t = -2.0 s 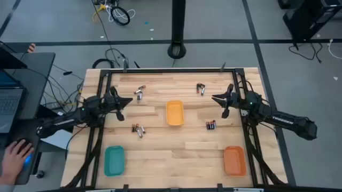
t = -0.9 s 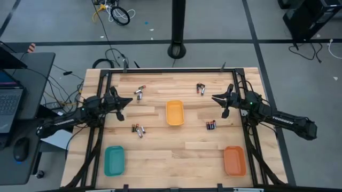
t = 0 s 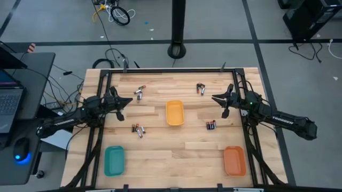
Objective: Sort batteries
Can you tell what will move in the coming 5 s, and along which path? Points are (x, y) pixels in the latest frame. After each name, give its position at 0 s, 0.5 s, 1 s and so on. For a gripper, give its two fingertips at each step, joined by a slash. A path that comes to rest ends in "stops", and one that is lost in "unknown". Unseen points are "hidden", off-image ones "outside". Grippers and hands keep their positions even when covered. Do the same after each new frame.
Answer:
robot's left gripper: (133, 99)/(133, 100) (133, 98)/(133, 99) (127, 94)/(127, 94) (140, 98)/(140, 98) (141, 97)/(141, 97) (136, 91)/(137, 91) (142, 86)/(143, 87) (141, 84)/(144, 88) (141, 85)/(143, 88) (143, 88)/(144, 89) (147, 84)/(147, 85)

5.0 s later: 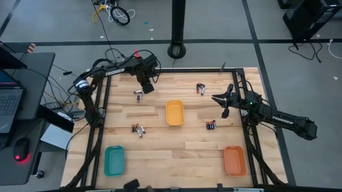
robot's left gripper: (147, 84)/(147, 85) (140, 106)/(141, 108) (126, 144)/(127, 146) (116, 158)/(117, 159) (116, 155)/(116, 157) (115, 158)/(115, 160) (116, 158)/(117, 160) (117, 158)/(117, 159) (115, 159)/(116, 163) (125, 154)/(126, 157) (155, 146)/(155, 146)

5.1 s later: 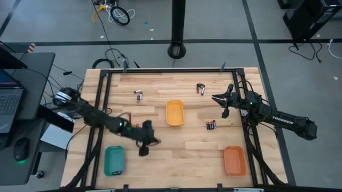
robot's left gripper: (159, 141)/(159, 141) (163, 114)/(163, 114) (159, 101)/(159, 101) (159, 100)/(159, 100) (158, 97)/(158, 97) (157, 96)/(157, 96) (157, 96)/(157, 96) (158, 94)/(158, 95) (158, 92)/(158, 92) stops
robot's right gripper: (211, 97)/(212, 95) (215, 91)/(216, 90) (210, 87)/(211, 87) (205, 91)/(206, 89) (202, 94)/(208, 92) (200, 93)/(206, 92) (204, 94)/(208, 93) (208, 96)/(210, 95) (185, 106)/(186, 104) (173, 114)/(174, 113) (176, 112)/(176, 110)

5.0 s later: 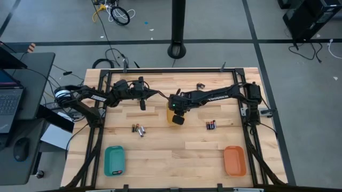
robot's right gripper: (176, 112)/(176, 110) (176, 112)/(176, 110) (176, 113)/(176, 111) (175, 114)/(176, 111) (176, 110)/(177, 104) (194, 111)/(195, 106) (208, 133)/(209, 123) (208, 131)/(207, 120) (208, 132)/(206, 121) (208, 131)/(207, 123) (203, 131)/(202, 123)

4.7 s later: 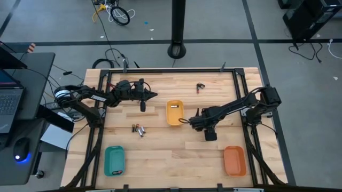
robot's left gripper: (158, 94)/(158, 94) (158, 94)/(158, 94) (158, 95)/(158, 95) (158, 95)/(158, 95) (157, 95)/(157, 95) (157, 95)/(157, 95) (157, 95)/(157, 95) (157, 96)/(157, 96) (154, 100)/(154, 100) (148, 118)/(148, 118) (144, 128)/(143, 129)
robot's right gripper: (207, 131)/(206, 124) (201, 132)/(200, 124) (218, 152)/(218, 143) (231, 165)/(232, 156) (231, 163)/(230, 155) (235, 166)/(234, 156) (239, 161)/(239, 152) (208, 135)/(208, 135) (184, 120)/(184, 120) (183, 116)/(183, 116) (183, 116)/(183, 116)

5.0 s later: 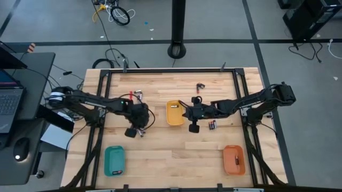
silver battery: (143, 130) hidden hidden hidden hidden hidden hidden hidden hidden (176, 108) (176, 108)
robot's left gripper: (144, 128)/(143, 129) (145, 127)/(143, 131) (145, 126)/(143, 129) (153, 122)/(152, 123) (174, 105)/(174, 106) (176, 110)/(176, 111) (176, 110)/(175, 112) (178, 108)/(178, 110) (184, 106)/(184, 106) (170, 104)/(170, 104) (166, 103)/(166, 103)
robot's right gripper: (183, 116)/(183, 116) (183, 119)/(183, 119) (182, 119)/(182, 119) (184, 118)/(184, 118) (194, 109)/(194, 109) (198, 104)/(198, 104) (200, 103)/(200, 103) (202, 100)/(203, 99) (204, 89)/(205, 89) (201, 86)/(203, 83) (200, 85)/(202, 83)

